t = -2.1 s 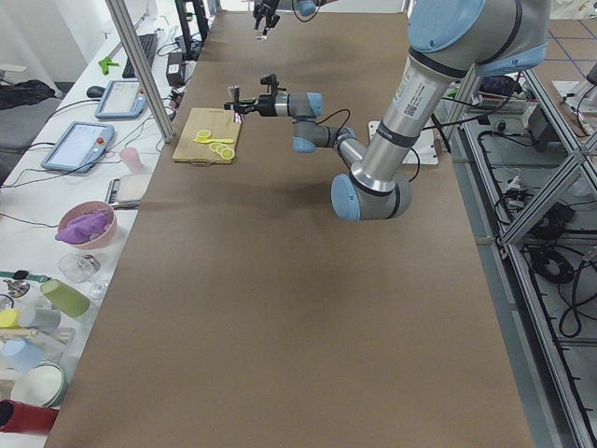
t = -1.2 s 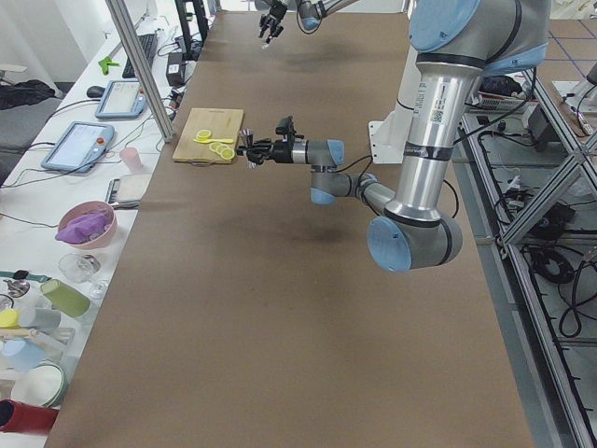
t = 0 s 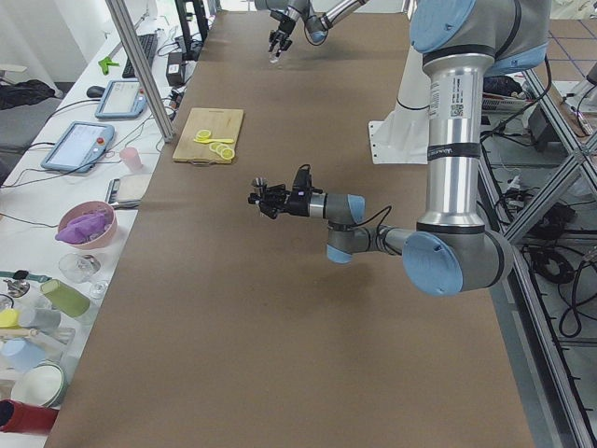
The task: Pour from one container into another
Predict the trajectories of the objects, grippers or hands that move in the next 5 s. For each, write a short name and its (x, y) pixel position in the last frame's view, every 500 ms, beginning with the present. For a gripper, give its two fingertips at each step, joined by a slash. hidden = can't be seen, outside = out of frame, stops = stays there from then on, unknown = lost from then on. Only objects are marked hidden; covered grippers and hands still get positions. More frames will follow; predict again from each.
steel jigger: (261, 196) (276, 190) (291, 201) (301, 217) (310, 232) (310, 229) (308, 223) (305, 218) (299, 216) (296, 220) (298, 233)
robot's left gripper: (248, 200)/(250, 196) (263, 192)/(265, 189) (280, 204)/(281, 200) (293, 220)/(294, 216) (299, 238)/(300, 233) (299, 238)/(300, 233) (298, 233)/(299, 229) (290, 219)/(291, 215) (285, 214)/(286, 210) (285, 226)/(286, 222) (288, 238)/(289, 234)
robot's right gripper: (277, 58)/(270, 54) (278, 61)/(272, 57) (278, 63)/(272, 59) (279, 63)/(272, 59) (279, 63)/(272, 60) (280, 63)/(272, 59) (283, 62)/(272, 56) (286, 56)/(275, 52) (286, 43)/(276, 40) (286, 30)/(279, 26) (287, 28)/(285, 24)

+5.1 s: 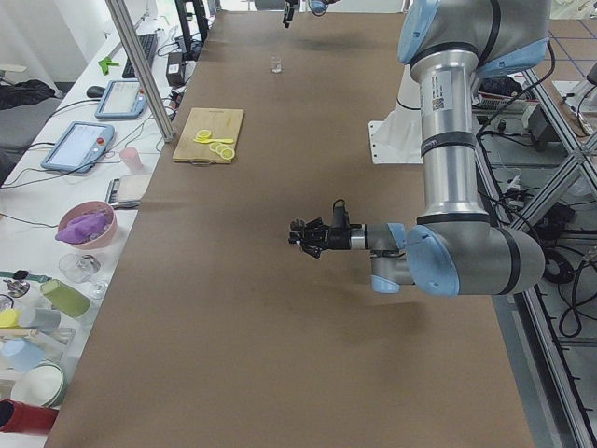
steel jigger: (298, 236) (299, 241) (300, 246) (302, 251) (304, 254) (305, 257) stops
robot's left gripper: (289, 241)/(290, 236) (290, 246)/(291, 242) (290, 249)/(291, 245) (292, 254)/(292, 248) (292, 257)/(294, 247) (293, 259)/(295, 246) (294, 262)/(297, 243) (296, 261)/(299, 238) (296, 254)/(300, 230) (296, 230)/(301, 208) (291, 202)/(299, 183)
robot's right gripper: (287, 29)/(285, 25) (285, 31)/(286, 26) (288, 32)/(288, 25) (292, 26)/(291, 19) (297, 19)/(297, 11) (301, 17)/(302, 8) (300, 16)/(301, 7) (300, 14)/(301, 6) (298, 14)/(298, 6) (294, 13)/(295, 6) (293, 14)/(293, 6)

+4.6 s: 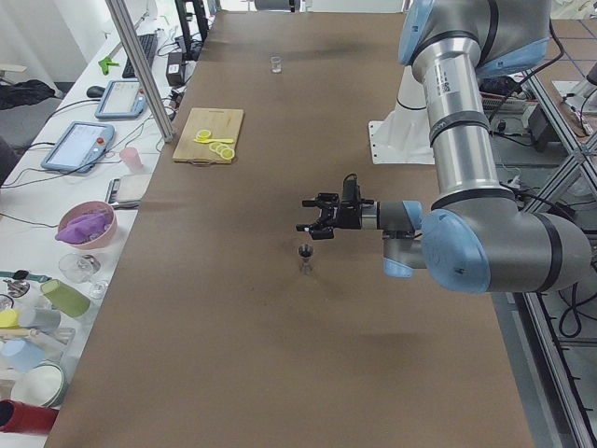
robot's left gripper: (296, 226)/(301, 204) (290, 198)/(298, 179) (277, 175)/(286, 160) (259, 157)/(270, 145) (240, 143)/(252, 133) (228, 140)/(242, 132) (233, 161)/(247, 150) (245, 179)/(258, 164) (239, 186)/(250, 167) (216, 212)/(230, 189) (228, 260)/(239, 232)

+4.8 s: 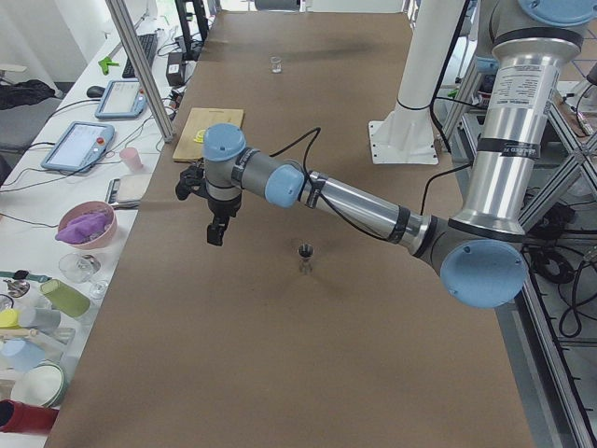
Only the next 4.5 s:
robot's left gripper: (220, 246)/(233, 220) (251, 294)/(259, 263) (275, 319)/(279, 285) stops

